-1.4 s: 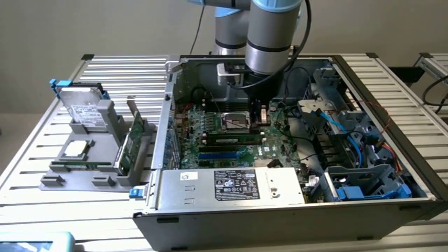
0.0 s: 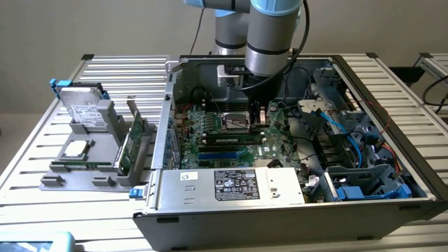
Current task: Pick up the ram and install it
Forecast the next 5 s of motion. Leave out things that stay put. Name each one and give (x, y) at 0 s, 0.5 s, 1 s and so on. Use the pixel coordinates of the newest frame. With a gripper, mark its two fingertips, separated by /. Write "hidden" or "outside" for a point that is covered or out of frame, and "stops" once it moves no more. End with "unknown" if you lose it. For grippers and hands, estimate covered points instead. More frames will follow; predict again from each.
gripper: (253, 134)/(253, 134) (253, 135)/(253, 135) (253, 135)/(253, 135) (253, 135)/(253, 136) (253, 136)/(253, 136) (253, 134)/(253, 134) (251, 132)/(251, 132) (247, 132)/(247, 132) (241, 132)/(241, 133) (233, 133)/(233, 133) (226, 133)/(226, 133)

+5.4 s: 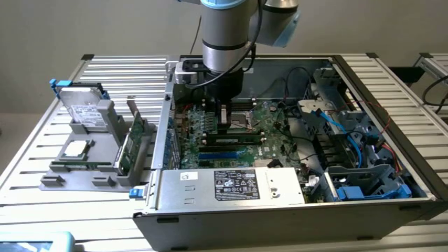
gripper: (222, 133)/(222, 133) (220, 133)/(220, 133) (218, 134)/(218, 134) (217, 135)/(217, 135) (216, 136)/(216, 136) (216, 136)/(216, 136) (216, 136)/(216, 137) (216, 137)/(216, 137) (219, 134)/(219, 135) (228, 133)/(228, 133) (234, 132)/(234, 132)

